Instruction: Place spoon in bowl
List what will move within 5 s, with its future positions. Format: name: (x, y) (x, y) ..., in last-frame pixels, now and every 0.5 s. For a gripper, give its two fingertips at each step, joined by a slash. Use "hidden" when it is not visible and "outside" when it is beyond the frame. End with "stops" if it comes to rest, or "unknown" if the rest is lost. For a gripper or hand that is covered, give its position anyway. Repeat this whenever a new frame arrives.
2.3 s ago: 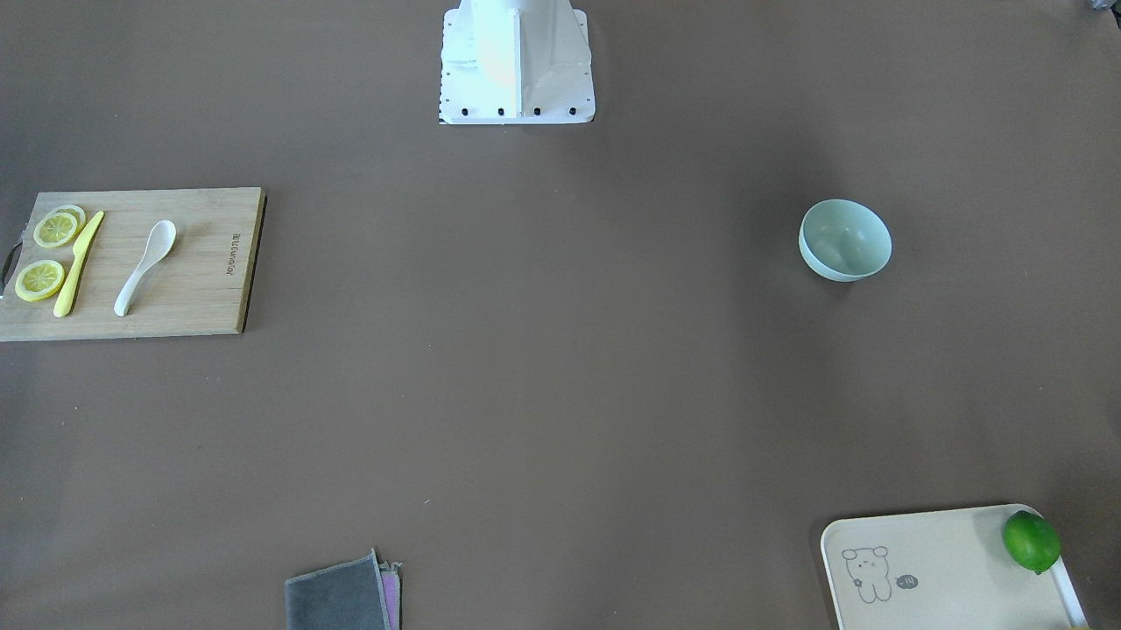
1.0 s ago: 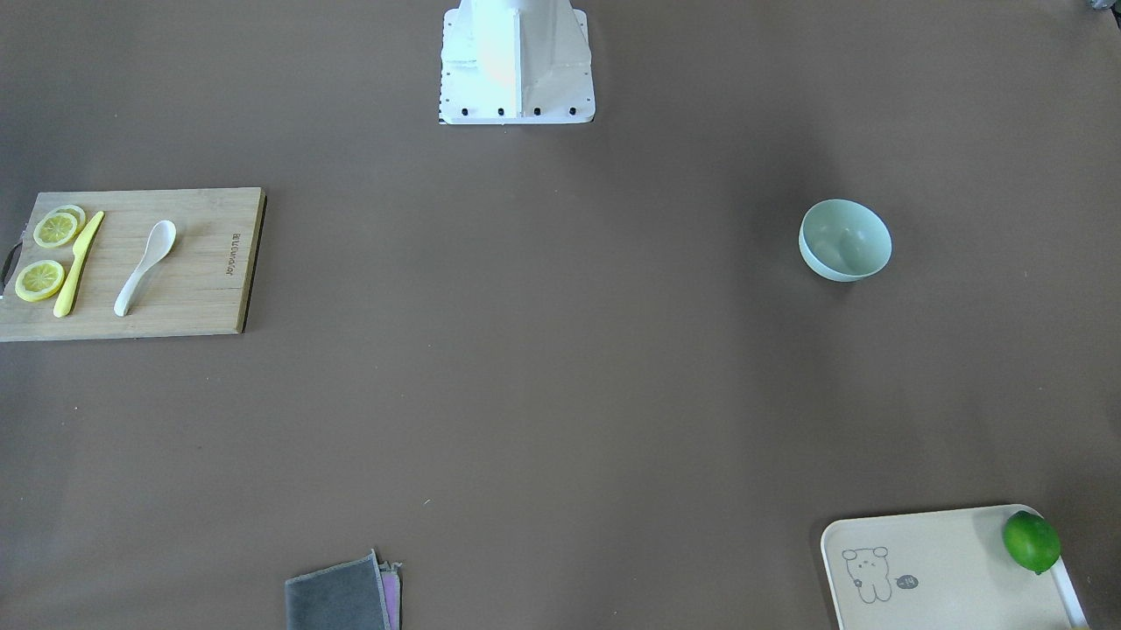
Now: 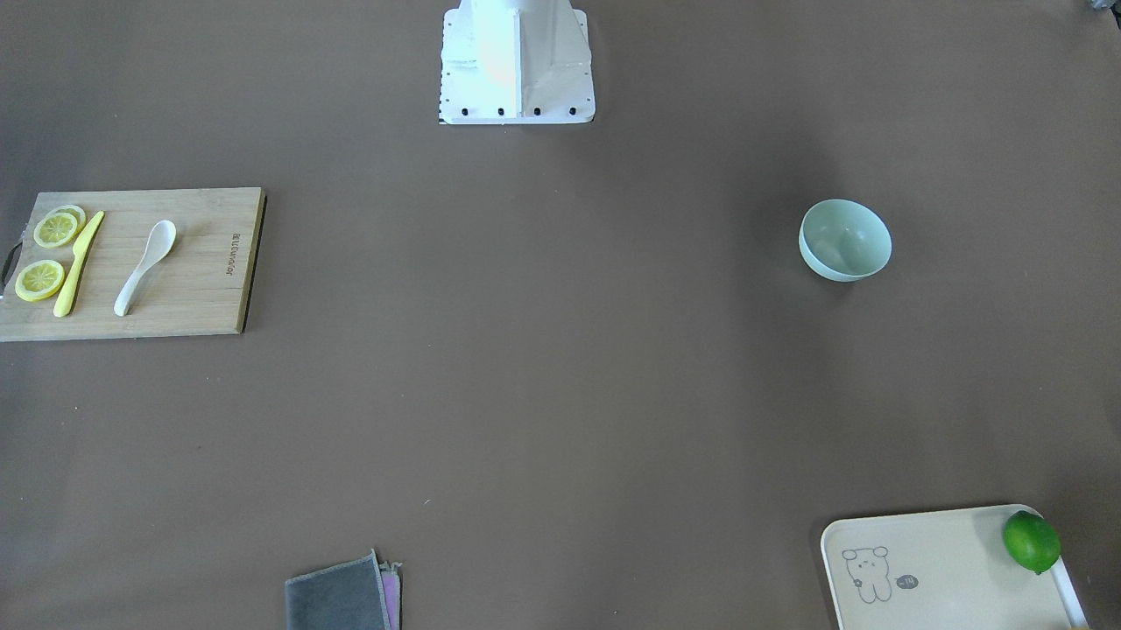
pale green bowl: (844, 240) (844, 240) (844, 240) (844, 240) (844, 240) (838, 240) (818, 242) (798, 244) (723, 243) (607, 240) (532, 237)
robot's left gripper: outside outside outside (1060, 260)/(996, 249) (949, 265)/(890, 249) (924, 269)/(872, 250) (897, 264)/(876, 256) (859, 256)/(857, 255) (763, 264)/(760, 263) (623, 244)/(620, 244) (574, 237)/(572, 237)
robot's right gripper: outside outside outside outside outside outside outside outside outside (67, 290)/(10, 295) (135, 275)/(83, 278)

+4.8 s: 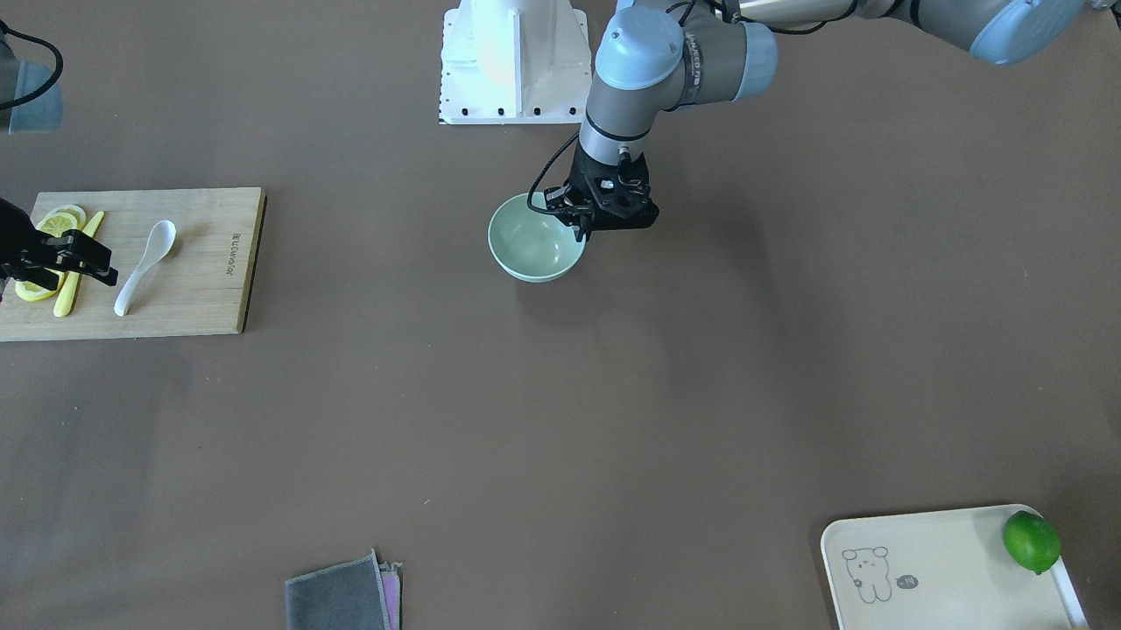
pale green bowl: (536, 238) (525, 236) (514, 235) stops
white spoon: (147, 263) (147, 263) (147, 263) (149, 263) (150, 264) (152, 263) (153, 262) (207, 261) (336, 261) (410, 251) (466, 238)
robot's left gripper: (584, 239)/(581, 239) (563, 237)/(560, 237) (559, 236)/(556, 236) (565, 237)/(551, 238) (583, 233)/(534, 235) (584, 233)/(535, 235) (584, 230)/(534, 232) (599, 207)/(549, 205) (696, 204)/(643, 197) (787, 230)/(730, 220) (802, 241)/(743, 231)
robot's right gripper: (114, 280)/(61, 284) (153, 274)/(104, 274) (154, 281)/(108, 279) (147, 283)/(133, 282) (151, 282)/(136, 281) (160, 282)/(127, 279) (151, 281)/(141, 280) (183, 283)/(174, 282) (332, 287)/(323, 285) (447, 266)/(438, 263) (488, 253)/(479, 251)

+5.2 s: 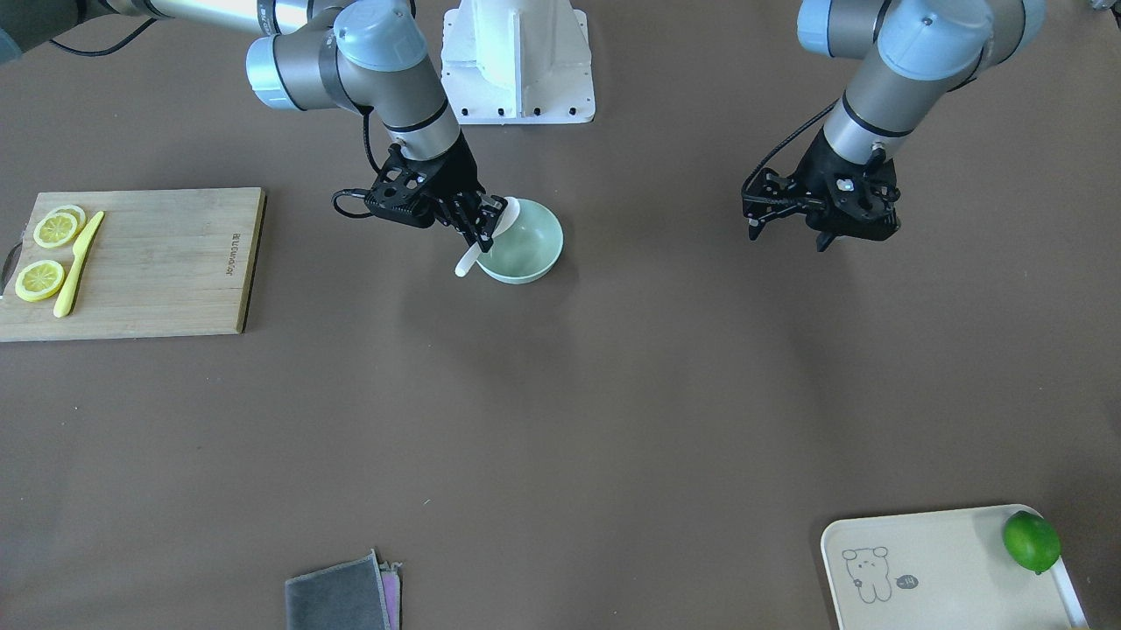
white spoon: (490, 233) (497, 243) (503, 253) stops
robot's left gripper: (818, 247)/(756, 236) (907, 253)/(841, 239) (1060, 242)/(987, 225) outside/(1052, 212) outside/(1062, 202) outside/(1106, 191) outside outside stops
robot's right gripper: (491, 252)/(482, 250) (465, 261)/(417, 249) (218, 280)/(154, 277) outside outside outside outside outside outside stops

